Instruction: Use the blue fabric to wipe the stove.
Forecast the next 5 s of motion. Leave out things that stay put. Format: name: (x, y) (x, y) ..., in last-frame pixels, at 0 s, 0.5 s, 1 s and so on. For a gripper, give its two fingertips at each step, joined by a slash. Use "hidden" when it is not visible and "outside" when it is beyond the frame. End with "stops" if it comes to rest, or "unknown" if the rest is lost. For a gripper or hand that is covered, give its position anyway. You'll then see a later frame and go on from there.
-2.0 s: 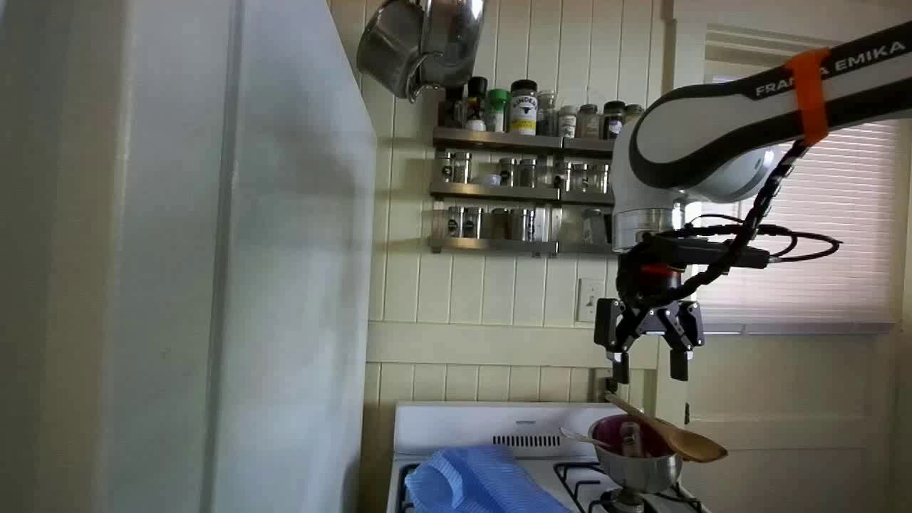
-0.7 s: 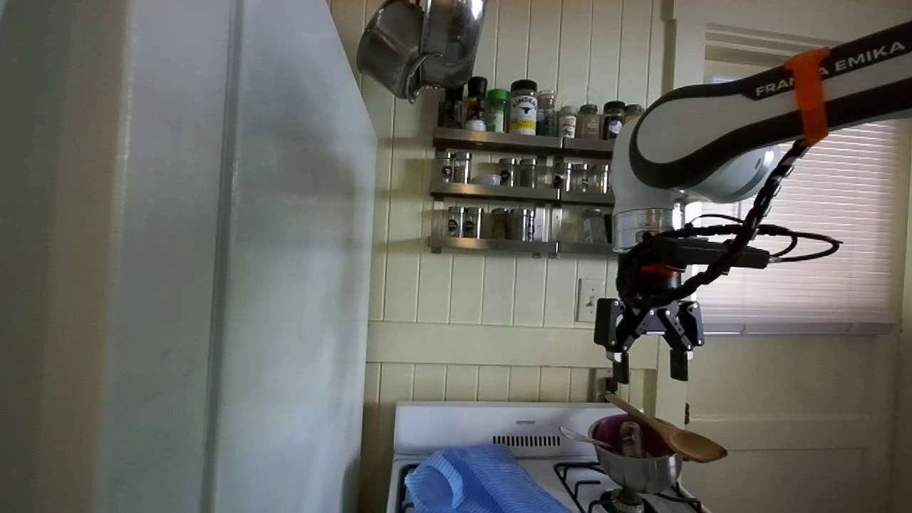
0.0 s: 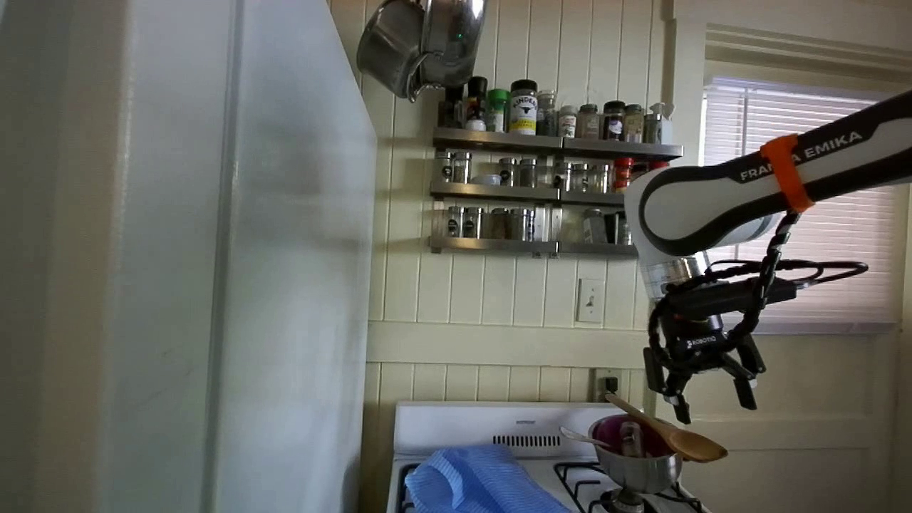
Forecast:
gripper: (747, 407)/(688, 421) (754, 410)/(692, 418) (691, 374)/(633, 384) (694, 376)/(636, 386) (613, 423)/(558, 430) (556, 445)/(506, 460) (527, 436)/(478, 443) (487, 436)/(441, 431) (486, 438)/(442, 433) (469, 456)/(425, 456) (466, 471)/(432, 476)

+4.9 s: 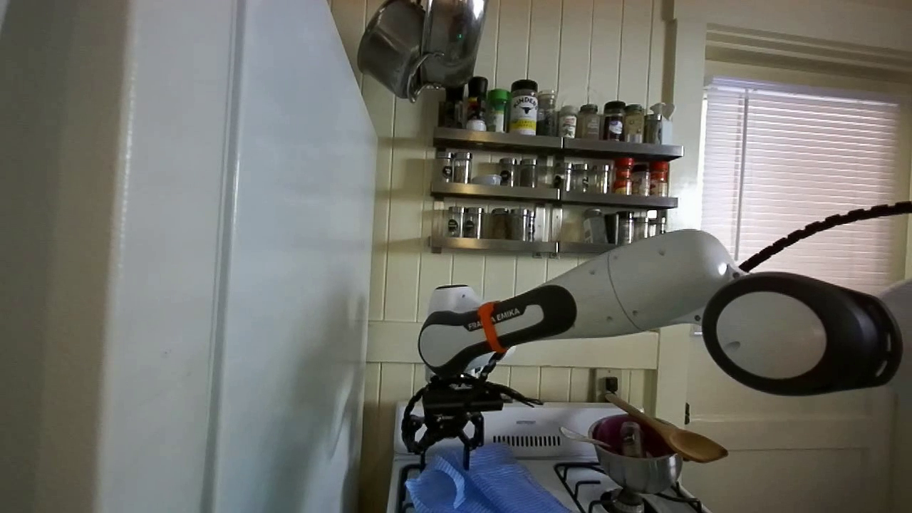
blue cloth: (480, 486) (487, 483) (493, 480) (474, 438) (486, 440) (489, 442) (493, 444) (511, 442) (533, 435) (543, 429) (542, 437)
gripper: (466, 466)/(425, 471) (466, 470)/(451, 473) (465, 444)/(464, 444) (472, 380)/(472, 380) (490, 385)/(490, 385) (483, 385)/(482, 385) (497, 408)/(496, 407) (517, 406)/(516, 406) (558, 404)/(557, 404) (585, 413)/(585, 413) (582, 423)/(582, 423)

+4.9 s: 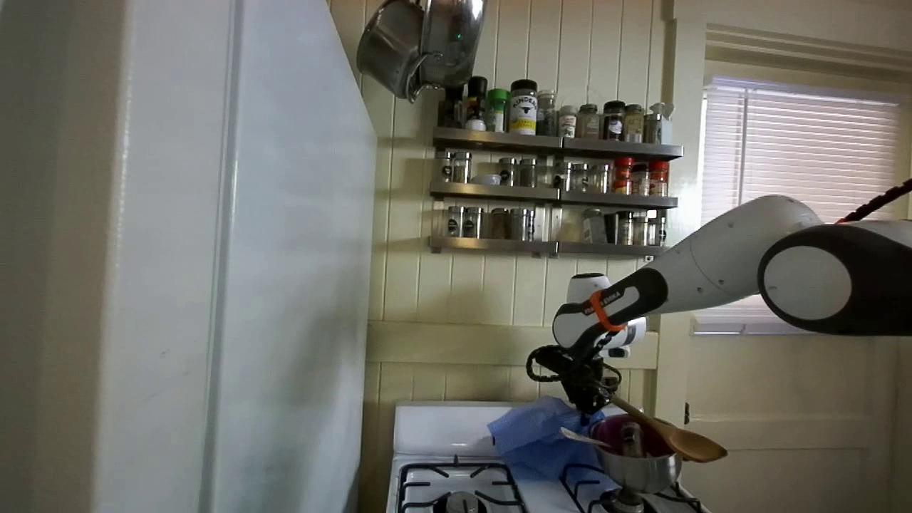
blue cloth: (546, 437) (520, 435) (494, 433) (477, 436) (480, 445) (494, 445) (508, 438) (503, 440) (492, 440) (481, 441) (477, 445)
gripper: (586, 424)/(586, 424) (542, 401)/(542, 400) (478, 396)/(478, 396) (441, 411)/(440, 411) (463, 439)/(463, 439) (504, 435)/(504, 435) (533, 423)/(532, 423) (523, 421)/(523, 421) (494, 418)/(493, 418) (470, 403)/(469, 403) (451, 418)/(450, 418)

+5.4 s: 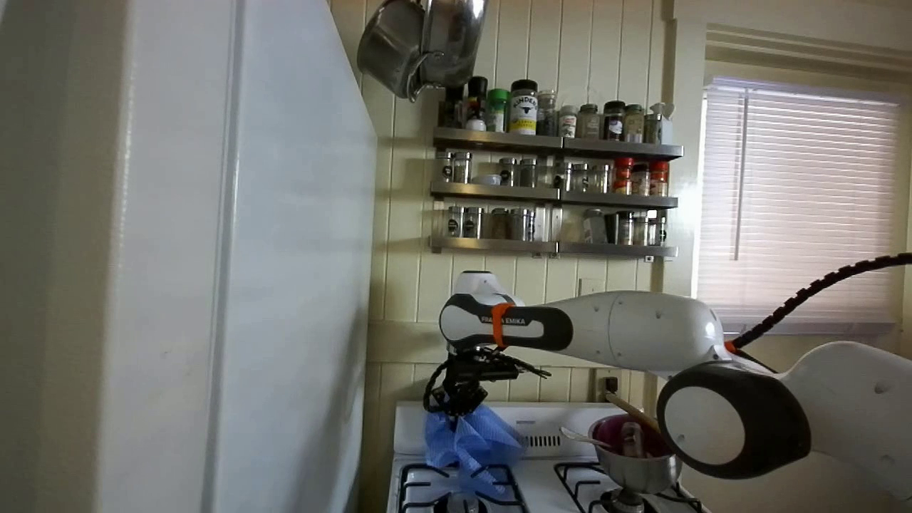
blue cloth: (473, 447) (484, 445) (505, 446) (515, 445) (508, 443) (481, 435) (472, 453) (464, 474) (461, 488) (462, 497) (462, 499)
gripper: (456, 429)/(456, 430) (477, 423)/(476, 423) (503, 427)/(502, 427) (543, 427)/(543, 427) (508, 418)/(508, 418) (464, 399)/(464, 399) (495, 387)/(494, 387) (465, 434)/(462, 434) (503, 452)/(471, 451) (563, 415)/(513, 406) (610, 433)/(552, 435)

